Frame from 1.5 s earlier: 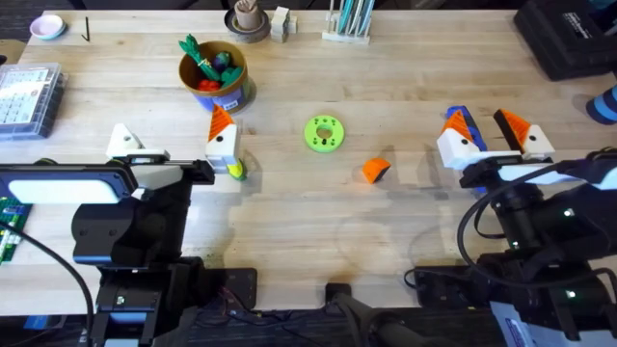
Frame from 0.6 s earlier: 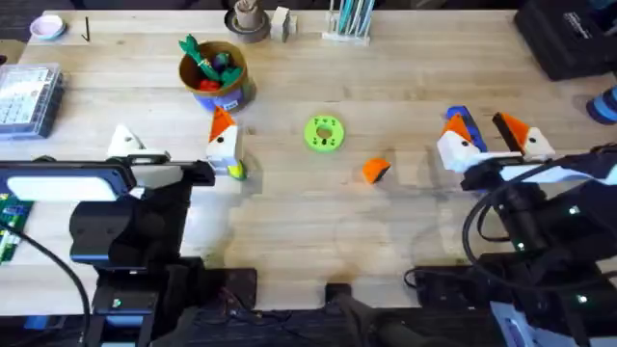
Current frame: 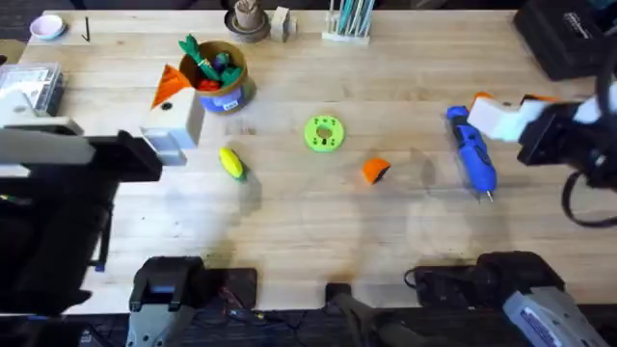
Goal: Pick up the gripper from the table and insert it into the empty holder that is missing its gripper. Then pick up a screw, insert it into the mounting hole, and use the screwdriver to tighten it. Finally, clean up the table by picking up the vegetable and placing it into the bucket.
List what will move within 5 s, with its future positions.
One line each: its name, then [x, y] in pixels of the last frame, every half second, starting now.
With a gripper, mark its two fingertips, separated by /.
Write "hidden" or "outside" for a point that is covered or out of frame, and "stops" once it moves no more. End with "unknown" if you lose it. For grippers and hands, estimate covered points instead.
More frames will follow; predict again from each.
left gripper: [16, 92]/[167, 65] [74, 109]/[196, 83] [131, 127]/[225, 101] [166, 139]/[243, 113] [165, 141]/[245, 117] [164, 143]/[246, 120] [135, 120]/[238, 100] [75, 76]/[193, 61] [78, 71]/[209, 50] [95, 114]/[222, 93] [111, 166]/[229, 147]
right gripper: [477, 94]/[525, 95] [478, 91]/[524, 90] [479, 87]/[522, 85] [479, 84]/[521, 82] [479, 83]/[521, 81] [479, 83]/[521, 80] [481, 78]/[523, 75] [491, 66]/[534, 64] stops

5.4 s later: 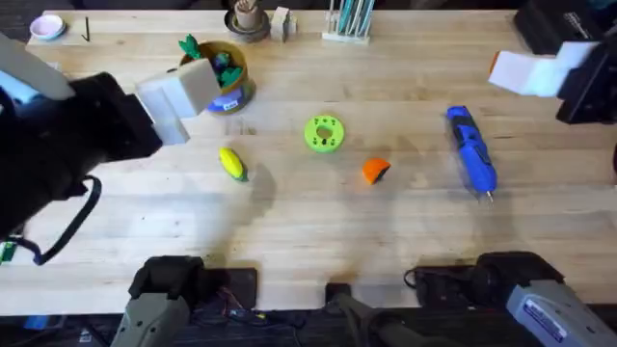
left gripper: [85, 92]/[212, 71] [53, 99]/[185, 54] [82, 96]/[202, 69] [96, 103]/[209, 78] [128, 109]/[228, 93] [153, 115]/[243, 105] [169, 118]/[256, 116] [187, 121]/[271, 128] [198, 122]/[280, 135] [223, 127]/[298, 166] [242, 132]/[310, 190]

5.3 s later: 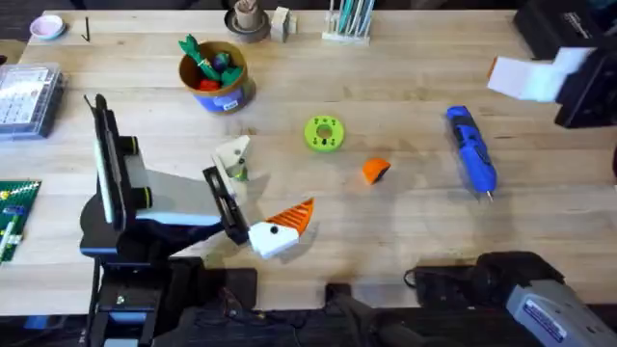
orange gripper finger with black pad: [376, 171] [376, 171] [376, 171] hidden hidden [375, 172] [371, 152] [329, 158] [288, 163] [263, 164] [255, 158]
left gripper: [248, 136]/[313, 198] [253, 139]/[315, 206] [257, 143]/[316, 215] [258, 143]/[316, 215] [258, 144]/[316, 215] [258, 144]/[316, 215] [258, 144]/[316, 215] [258, 143]/[316, 215] [258, 143]/[316, 215] [252, 139]/[314, 207] [244, 133]/[310, 195]
right gripper: [491, 68]/[533, 67] [431, 125]/[469, 119] [371, 181]/[404, 171] [367, 181]/[400, 169] [363, 180]/[395, 168] [370, 175]/[383, 170] [365, 155]/[379, 151] [322, 159]/[334, 160] [279, 163]/[290, 168] [253, 163]/[264, 170] [245, 155]/[257, 162]

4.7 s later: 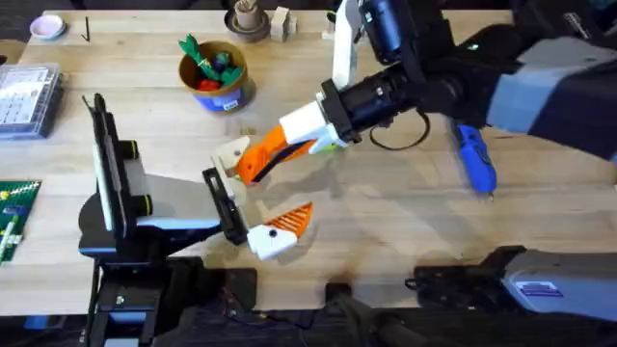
orange gripper finger with black pad: [258, 163] [253, 155] [249, 150] [248, 143] [249, 137] [239, 135] [237, 138] [239, 141] [246, 150] [248, 151] [253, 155]
left gripper: [249, 137]/[312, 201] [240, 131]/[308, 190] [235, 129]/[305, 183] [232, 127]/[304, 178] [230, 127]/[304, 176] [221, 125]/[297, 167] [218, 125]/[295, 163] [221, 124]/[297, 168] [236, 130]/[306, 189] [238, 131]/[307, 192] [263, 141]/[310, 202]
right gripper: [247, 161]/[258, 169] [244, 150]/[255, 158] [241, 144]/[252, 153] [241, 136]/[252, 145] [241, 130]/[253, 139] [232, 131]/[244, 141] [228, 133]/[239, 143] [227, 136]/[238, 146] [230, 144]/[240, 153] [232, 145]/[241, 154] [235, 148]/[245, 157]

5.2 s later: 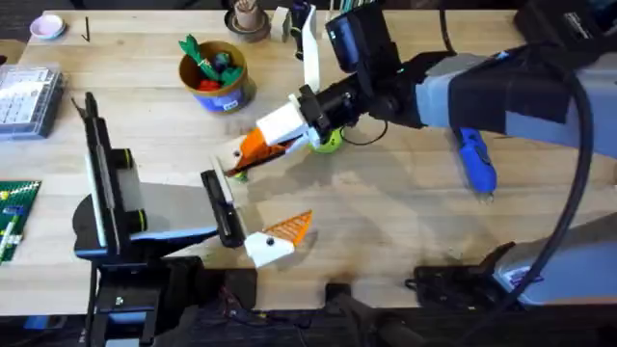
orange gripper finger with black pad: [257, 158] [268, 169] [274, 177] [274, 177] [274, 177] [274, 177] [271, 174] [259, 159] stops
left gripper: [287, 150]/[312, 210] [302, 170]/[316, 237] [308, 181]/[316, 252] [308, 182]/[317, 252] [308, 182]/[317, 252] [308, 182]/[317, 251] [304, 176]/[316, 242] [290, 154]/[315, 208] stops
right gripper: [238, 151]/[248, 160] [244, 147]/[265, 155] [276, 97]/[287, 112] [326, 83]/[352, 86] [350, 86]/[378, 84] [359, 97]/[386, 91] [337, 119]/[363, 110] [329, 132]/[354, 121] [313, 148]/[336, 136] stops

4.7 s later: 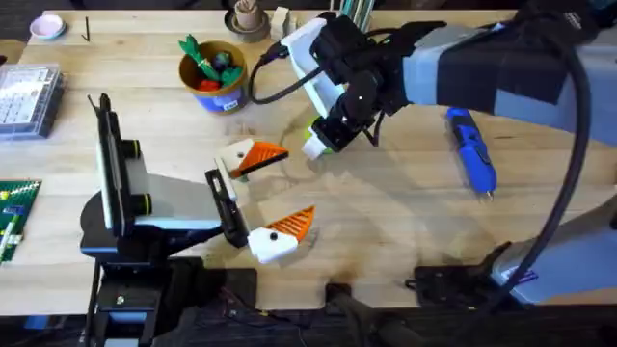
right gripper: [314, 148]/[335, 137] [317, 146]/[331, 138] [320, 144]/[328, 139] [329, 135]/[335, 131] [321, 127]/[326, 124] [298, 124]/[303, 121] [271, 135]/[277, 133] [242, 157]/[248, 154] stops

